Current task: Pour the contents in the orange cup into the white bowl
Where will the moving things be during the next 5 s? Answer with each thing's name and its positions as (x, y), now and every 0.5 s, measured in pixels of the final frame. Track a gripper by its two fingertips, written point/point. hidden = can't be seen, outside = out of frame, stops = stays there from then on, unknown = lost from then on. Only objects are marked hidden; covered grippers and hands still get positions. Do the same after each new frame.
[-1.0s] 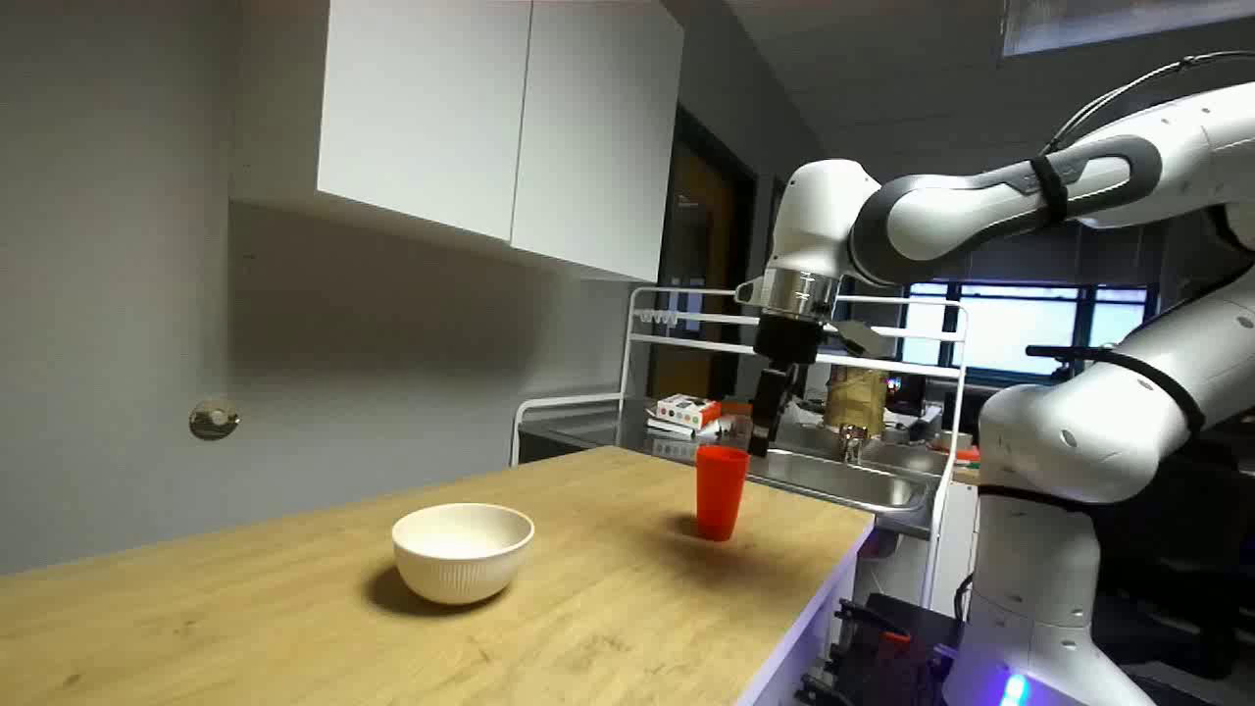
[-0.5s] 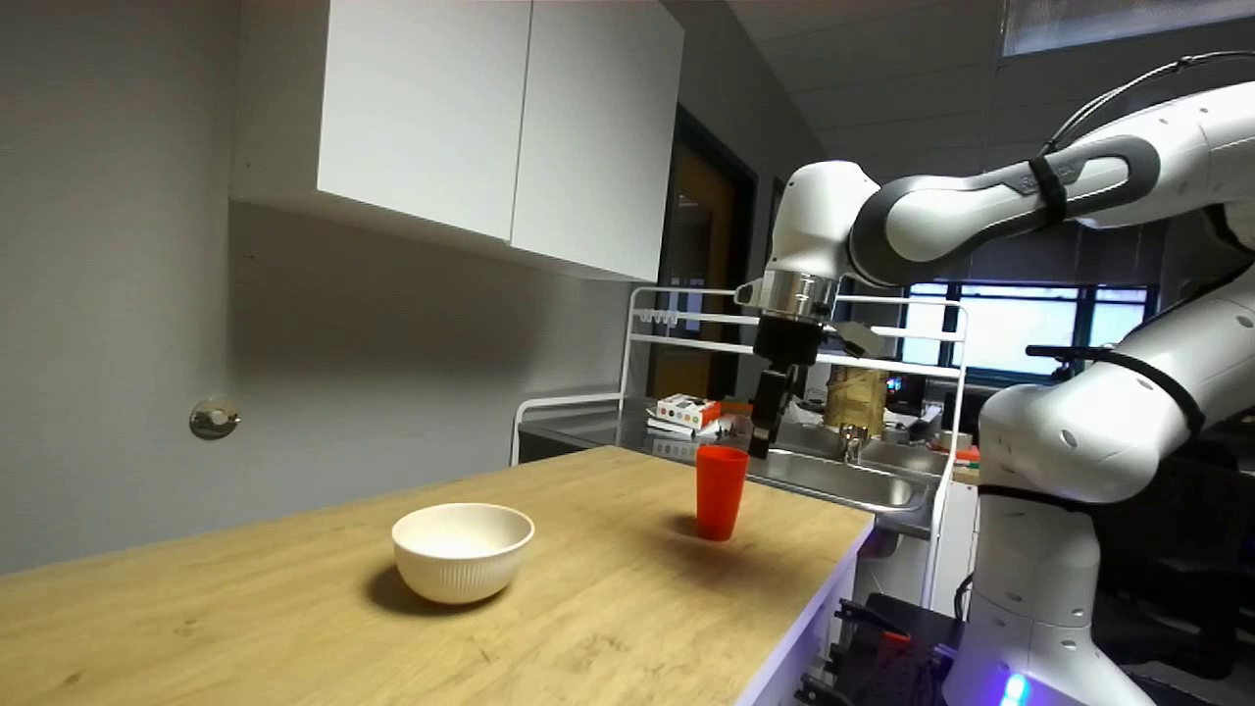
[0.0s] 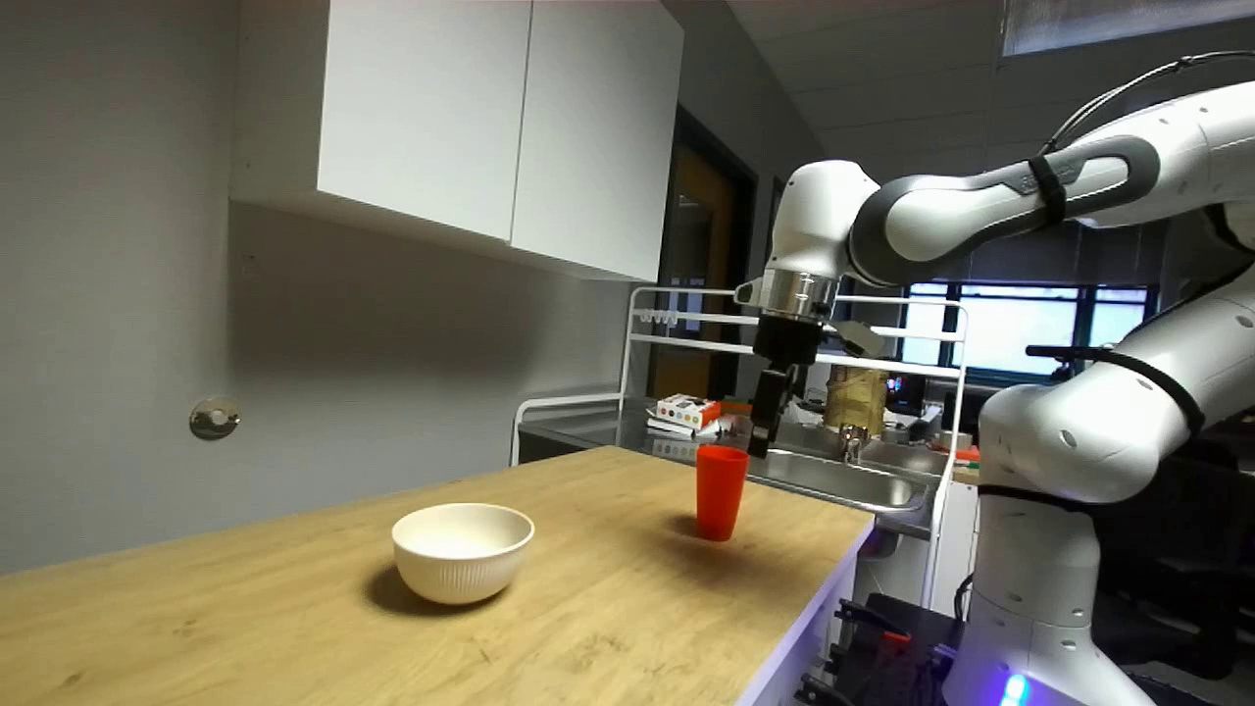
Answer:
orange plastic cup: (720, 492) (720, 492) (720, 492) (720, 492) (721, 491) (720, 487) (698, 480) (661, 459) (621, 447) (583, 453) (555, 453)
gripper: (765, 438)/(756, 454) (750, 415)/(734, 427) (755, 416)/(729, 423) (764, 448)/(734, 453) (756, 469)/(733, 474) (737, 473)/(732, 474) (716, 464)/(714, 464) (678, 440)/(677, 440) (639, 423)/(638, 424) (600, 434)/(599, 435) (570, 440)/(569, 442)

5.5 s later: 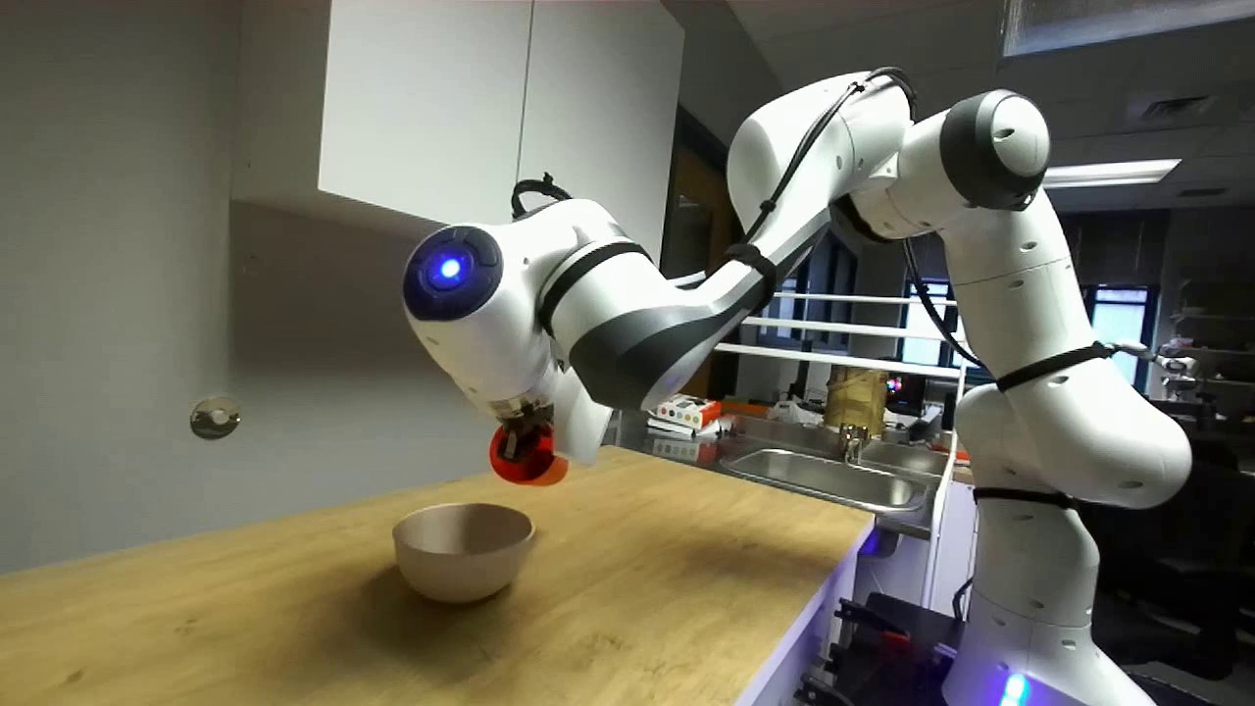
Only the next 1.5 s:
orange plastic cup: (529, 453) (520, 448) hidden (512, 410)
gripper: (546, 425)/(545, 428) (535, 412)/(534, 415) (532, 400)/(531, 402) (528, 381)/(527, 384)

